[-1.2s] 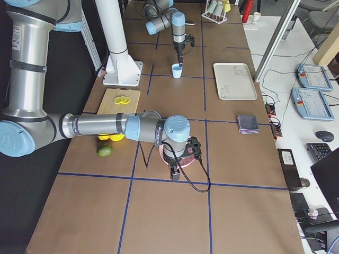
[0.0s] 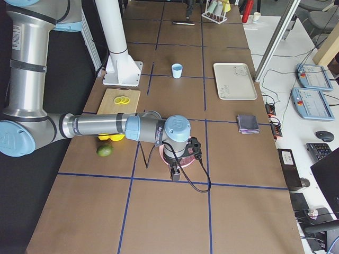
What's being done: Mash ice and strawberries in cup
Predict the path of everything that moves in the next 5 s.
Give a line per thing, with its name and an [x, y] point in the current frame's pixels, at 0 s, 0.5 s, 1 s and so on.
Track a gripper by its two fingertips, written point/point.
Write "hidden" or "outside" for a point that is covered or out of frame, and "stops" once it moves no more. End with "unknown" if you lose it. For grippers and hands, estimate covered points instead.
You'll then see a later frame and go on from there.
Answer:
steel muddler with black tip: [183, 23] [183, 23] [183, 23] [183, 23] [183, 23] [183, 23] [183, 23] [184, 23] [186, 23] [193, 23] [196, 24]
robot's left gripper: [190, 15]/[187, 21] outside outside [191, 7]/[190, 12] [189, 16]/[188, 21] [188, 19]/[187, 24] [188, 21]/[187, 25] [188, 24]/[188, 25] [190, 24]/[189, 25] [199, 23]/[197, 24] [206, 21]/[204, 21]

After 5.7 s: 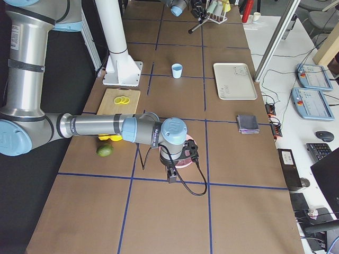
steel muddler with black tip: [199, 25] [192, 35] [184, 45] [177, 54] [177, 57] [178, 60] [180, 58] [183, 51] [187, 44] [192, 37] [198, 30]
robot's left gripper: [205, 24]/[202, 24] [186, 44]/[183, 44] [179, 50]/[175, 50] [179, 51]/[175, 51] [181, 54]/[177, 55] [181, 58]/[178, 59] [182, 56]/[179, 57] [186, 48]/[183, 49] [190, 42]/[187, 43] [198, 39]/[195, 42] [202, 34]/[199, 36]

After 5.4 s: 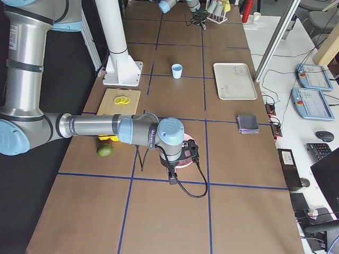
steel muddler with black tip: [202, 25] [198, 17] [194, 9] [189, 4] [186, 9] [185, 14] [184, 19] [183, 24] stops
robot's left gripper: [203, 24]/[200, 26] [205, 8]/[202, 10] [200, 2]/[198, 4] [194, 5]/[193, 8] [191, 10]/[191, 12] [189, 19]/[189, 21] [188, 22]/[188, 24] [189, 19]/[188, 25] [191, 12]/[189, 17] outside outside

